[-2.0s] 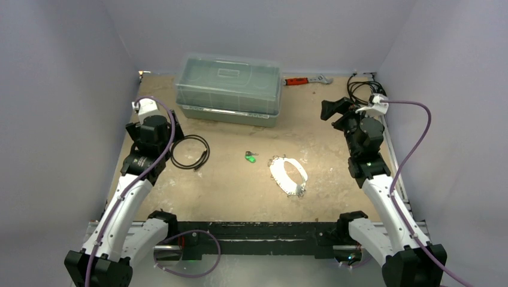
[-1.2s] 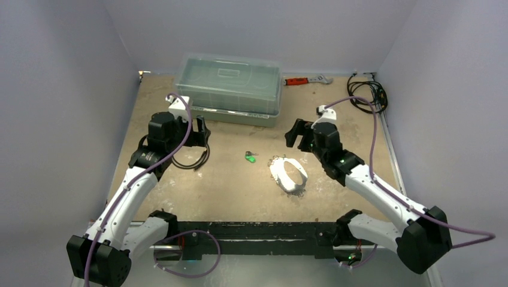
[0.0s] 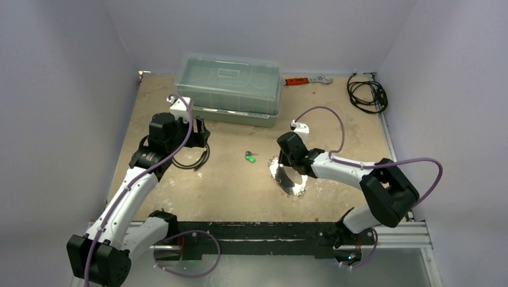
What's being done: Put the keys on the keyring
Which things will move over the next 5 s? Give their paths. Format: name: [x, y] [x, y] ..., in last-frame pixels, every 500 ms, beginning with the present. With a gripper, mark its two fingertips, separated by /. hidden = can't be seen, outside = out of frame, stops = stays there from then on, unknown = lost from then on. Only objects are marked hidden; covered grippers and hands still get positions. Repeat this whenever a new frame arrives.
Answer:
metal plate with keyrings: [288, 175] [288, 175] [288, 175] [288, 175] [286, 167] [275, 150] [260, 161] [256, 168] [257, 169] [256, 166] [259, 164]
robot's left gripper: [191, 129]/[208, 132] [191, 129]/[208, 132] [191, 129]/[208, 132] [191, 129]/[208, 132] [197, 126]/[213, 131] [211, 115]/[224, 129] [242, 127]/[242, 142] [249, 149]/[248, 159] [254, 156]/[253, 162] [257, 157]/[256, 162] [257, 156]/[257, 157]
robot's right gripper: [282, 156]/[289, 157] [282, 156]/[288, 157] [282, 156]/[286, 156] [284, 156]/[284, 156] [282, 148]/[282, 148] [270, 138]/[270, 138] [254, 150]/[254, 150] [255, 159]/[255, 159] [253, 159]/[253, 159] [252, 158]/[252, 158] [253, 158]/[253, 155]

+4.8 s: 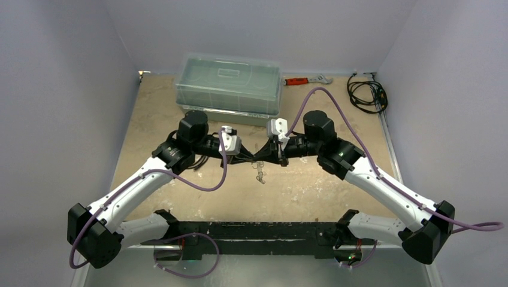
metal plate with keyrings: [259, 165] [259, 163] [259, 159] [259, 159] [260, 159] [260, 160] [257, 160] [260, 160] [263, 159] [265, 158] [268, 157]
robot's left gripper: [257, 158]/[257, 160] [257, 154]/[257, 155] [257, 151]/[257, 152] [256, 151]/[256, 152] [256, 150]/[256, 151] [256, 151]/[256, 152] [253, 141]/[253, 156] [254, 137]/[254, 150] [263, 144]/[263, 151] stops
robot's right gripper: [253, 158]/[253, 158] [252, 160]/[253, 151] [259, 151]/[260, 140] [258, 150]/[260, 142] [256, 150]/[256, 148] [255, 151]/[255, 151] [257, 151]/[257, 151] [263, 149]/[263, 149] [265, 147]/[265, 147] stops

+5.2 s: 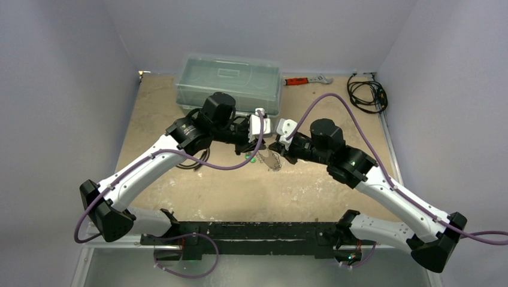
metal plate with keyrings: [268, 156] [267, 157] [262, 160] [261, 151] [259, 152] [259, 154] [259, 154] [257, 140] [258, 139] [256, 139] [252, 139]
robot's left gripper: [266, 144]/[266, 148] [269, 145]/[269, 146] [264, 147]/[264, 149] [258, 139]/[258, 141] [253, 142]/[253, 143] [252, 142]/[252, 143] [251, 136]/[251, 137] [251, 128]/[252, 129] [254, 124]/[254, 125] stops
robot's right gripper: [268, 147]/[268, 147] [269, 146]/[269, 146] [267, 145]/[271, 135] [266, 150]/[270, 138] [268, 138]/[270, 130] [257, 144]/[257, 138] [255, 141]/[256, 136] [266, 149]/[274, 127] [263, 143]/[275, 122] [260, 134]/[265, 127] [255, 141]/[262, 128]

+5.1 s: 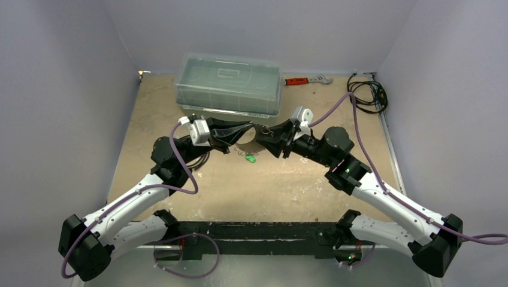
metal plate with keyrings: [252, 140] [253, 139] [254, 139] [256, 138] [258, 135] [259, 134] [257, 133] [251, 131] stops
robot's left gripper: [252, 121]/[252, 122] [252, 121]/[253, 122] [252, 120]/[253, 121] [253, 118]/[253, 119] [252, 112]/[253, 113] [251, 111]/[251, 112] [249, 107]/[249, 107] [244, 102]/[245, 103] [240, 100]/[240, 101] [238, 105]/[239, 106] [238, 112]/[239, 112]
robot's right gripper: [256, 138]/[261, 130] [259, 133]/[259, 133] [262, 133]/[262, 132] [263, 131]/[263, 131] [262, 129]/[262, 128] [262, 129]/[262, 128] [258, 125]/[258, 125] [251, 122]/[251, 122] [247, 120]/[247, 120] [233, 128]/[242, 121] [257, 136]/[273, 117]

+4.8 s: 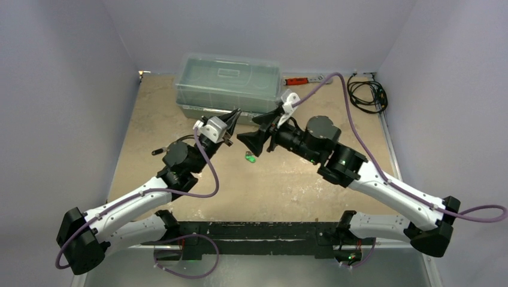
metal plate with keyrings: [248, 129] [250, 130] [246, 142] [242, 151] [244, 150] [245, 151] [247, 151] [245, 151] [242, 152] [248, 144] [257, 138]
robot's left gripper: [239, 109]/[240, 109] [244, 122]/[245, 123] [242, 135]/[243, 136] [244, 139]/[244, 140] [246, 137]/[246, 138] [245, 135]/[246, 136] [245, 133]/[245, 135] [243, 134]/[243, 135] [242, 134]/[243, 136] [227, 118]/[244, 150] [227, 120]/[246, 141]
robot's right gripper: [238, 134]/[252, 118] [273, 134]/[286, 113] [267, 128]/[272, 114] [254, 139]/[254, 129] [251, 139]/[251, 131] [248, 137]/[248, 130] [247, 137]/[246, 131] [243, 138]/[243, 135] [242, 138]/[242, 138] [247, 129]/[247, 129] [259, 125]/[259, 125]

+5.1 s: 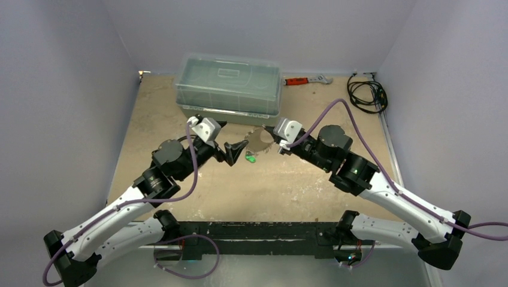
metal plate with keyrings: [260, 140] [275, 143] [286, 152] [287, 153] [288, 154] [288, 152] [288, 154] [287, 154] [286, 155] [275, 163] [270, 165]
key with green tag: [251, 157] [251, 157] [251, 157] hidden hidden [251, 157] hidden [254, 149] [253, 141] [253, 144] [254, 151]
robot's left gripper: [227, 122]/[247, 140] [223, 137]/[244, 143] [235, 151]/[248, 152] [245, 152]/[253, 153] [247, 154]/[252, 155] [249, 154]/[250, 154] [251, 149]/[252, 149] [254, 144]/[255, 144] [255, 134]/[255, 134] [255, 139]/[255, 140] [257, 151]/[257, 153]
robot's right gripper: [265, 127]/[265, 127] [282, 134]/[282, 133] [291, 140]/[291, 140] [292, 140]/[293, 140] [294, 139]/[294, 139] [293, 140]/[293, 140] [293, 141]/[293, 141] [293, 141]/[293, 141] [288, 144]/[289, 144] [279, 151]/[279, 151] [272, 155]/[272, 155]

